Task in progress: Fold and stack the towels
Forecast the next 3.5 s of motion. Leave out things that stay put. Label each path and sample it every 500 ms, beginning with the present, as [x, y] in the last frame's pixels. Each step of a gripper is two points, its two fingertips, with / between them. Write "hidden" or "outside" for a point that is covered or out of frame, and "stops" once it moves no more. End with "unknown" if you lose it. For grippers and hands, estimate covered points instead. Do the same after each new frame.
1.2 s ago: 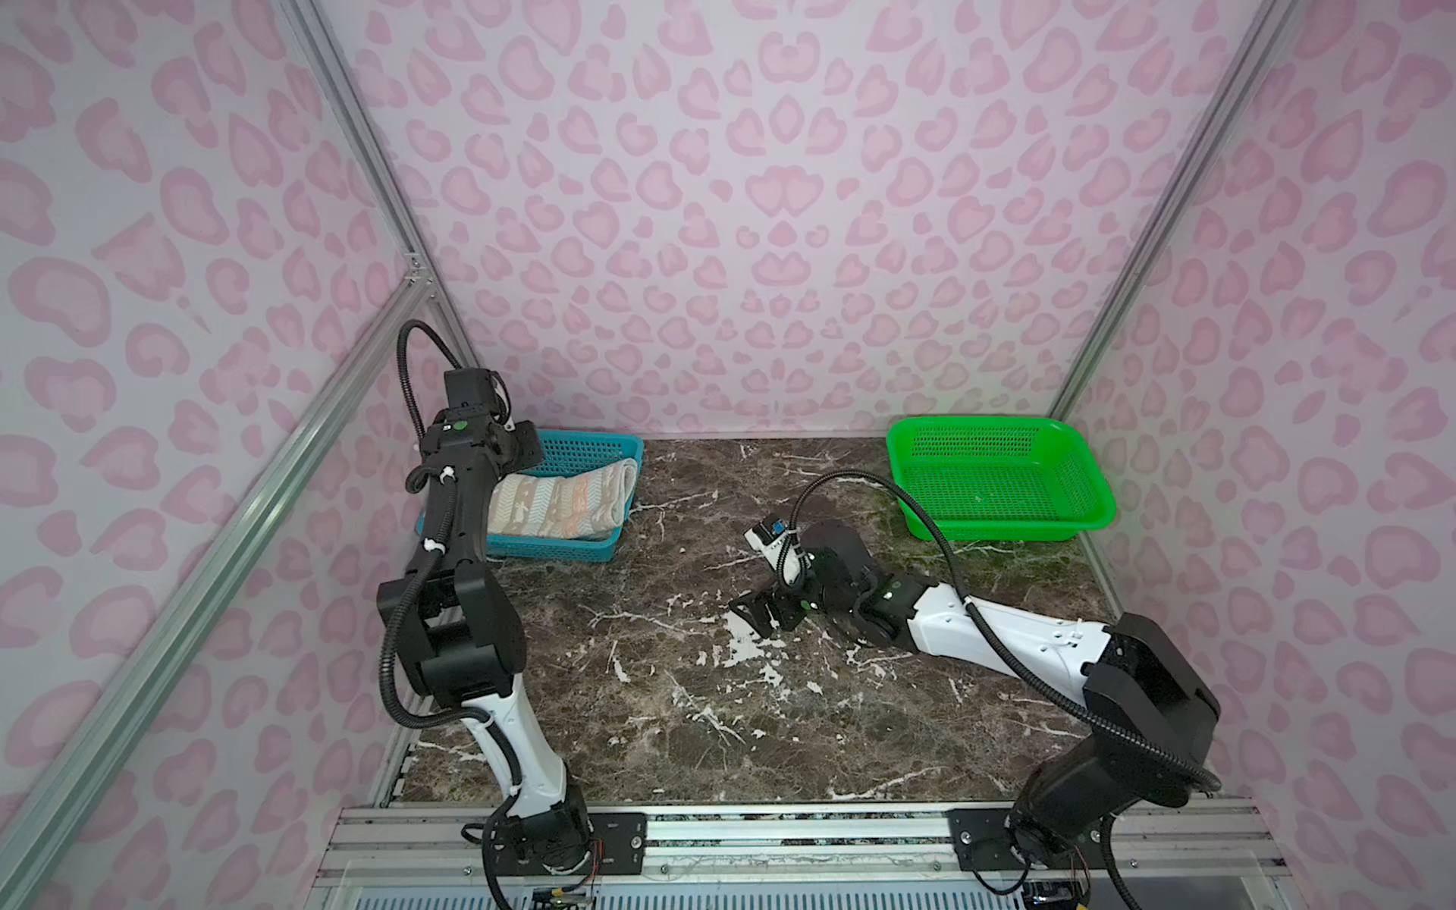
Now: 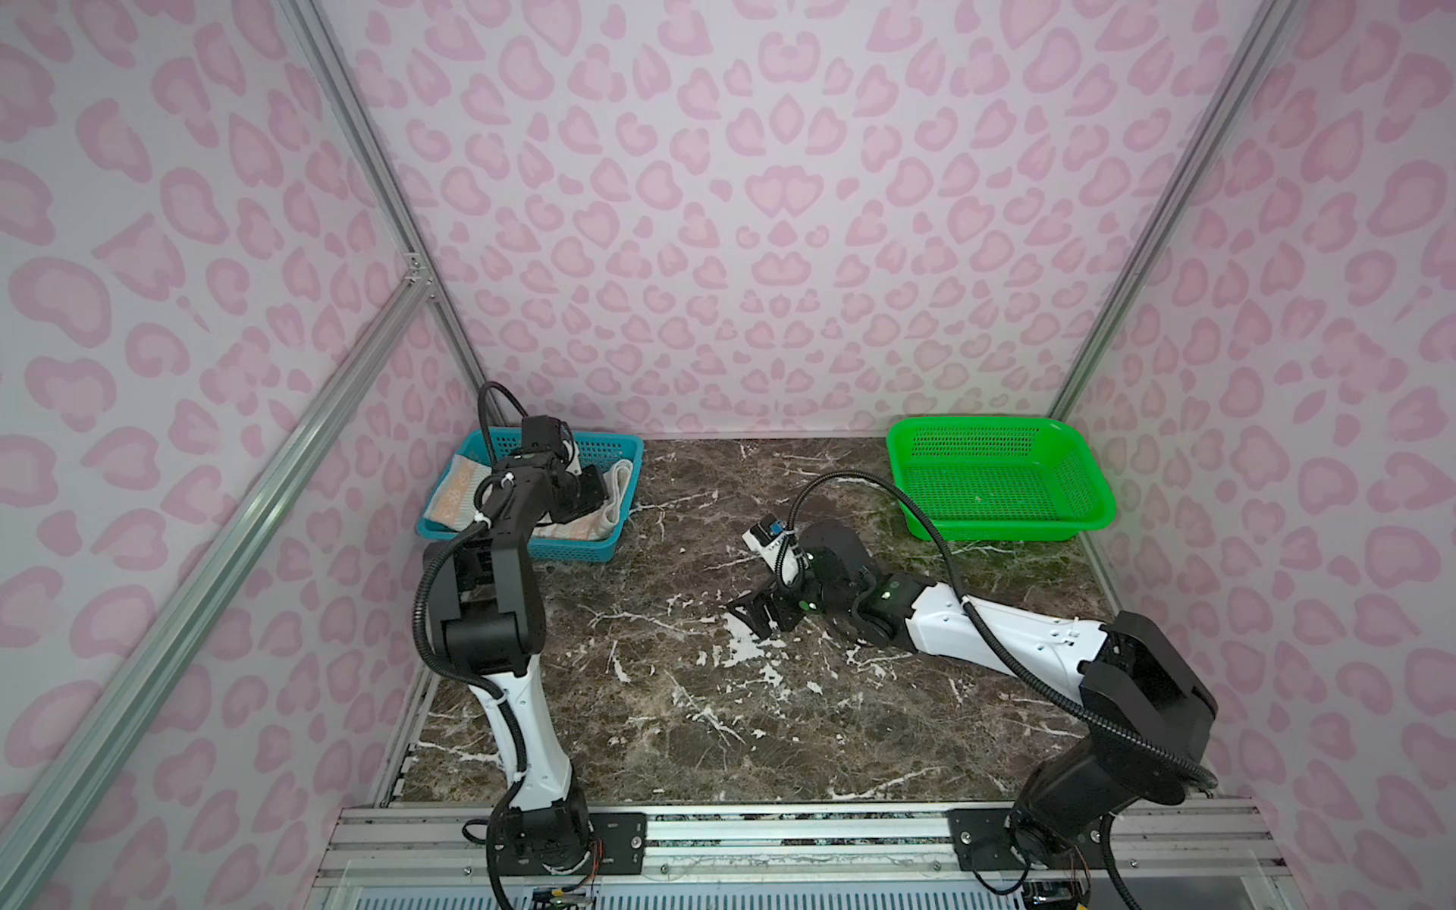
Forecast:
robot's left gripper: [600, 497]/[600, 497] [590, 474]/[591, 474] [566, 548]/[622, 536] [538, 603]/[592, 582] [545, 574]/[600, 560] [549, 560]/[603, 550] stops
robot's right gripper: [728, 607]/[765, 570] [734, 600]/[773, 564] [801, 578]/[850, 550] [946, 577]/[1008, 577] [967, 575]/[1028, 582] [959, 559]/[1017, 562] [961, 552]/[1018, 557] [974, 552]/[1033, 564]

